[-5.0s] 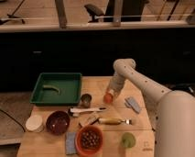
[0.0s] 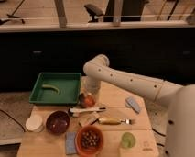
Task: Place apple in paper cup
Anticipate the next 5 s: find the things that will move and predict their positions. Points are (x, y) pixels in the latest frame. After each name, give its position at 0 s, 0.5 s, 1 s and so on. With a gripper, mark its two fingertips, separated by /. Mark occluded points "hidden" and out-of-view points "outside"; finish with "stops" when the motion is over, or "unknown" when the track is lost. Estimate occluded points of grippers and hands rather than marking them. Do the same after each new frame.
red apple: (89, 101) (87, 102) (84, 102) (82, 102) (80, 102) (77, 102) (75, 103) (72, 103) (70, 103) (67, 103) (65, 103)
small metal cup: (84, 100) (84, 99) (84, 99) (83, 99) (83, 98) (83, 98) (82, 98) (82, 97) (81, 97) stops
robot's right gripper: (89, 99)/(87, 98) (88, 99)/(84, 97) (85, 98)/(83, 97) (83, 97)/(81, 96) (81, 96)/(79, 96) (78, 97)/(77, 96) (74, 97)/(73, 97) (71, 97)/(70, 97) (68, 98)/(67, 98) (66, 99)/(64, 99) (64, 101)/(62, 100)

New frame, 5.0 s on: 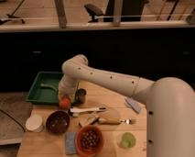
red apple: (65, 103) (62, 105) (60, 107) (57, 108) (54, 110) (52, 111) (49, 113) (46, 115) (44, 116) (41, 115) (35, 115)
robot's right gripper: (64, 101)/(62, 100) (61, 102)/(60, 102) (58, 103)/(57, 103) (54, 104)/(53, 104) (49, 105)/(47, 105) (46, 107)/(44, 107) (43, 110)/(41, 110) (42, 113)/(40, 113) (41, 116)/(39, 116) (39, 114)/(38, 114) (31, 115)/(29, 115)

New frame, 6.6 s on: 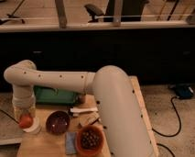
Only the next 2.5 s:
red apple: (26, 121) (28, 122) (30, 124) (32, 125) stops
robot's right gripper: (38, 117)/(10, 124) (39, 116)/(10, 123) (40, 115)/(12, 122) stops

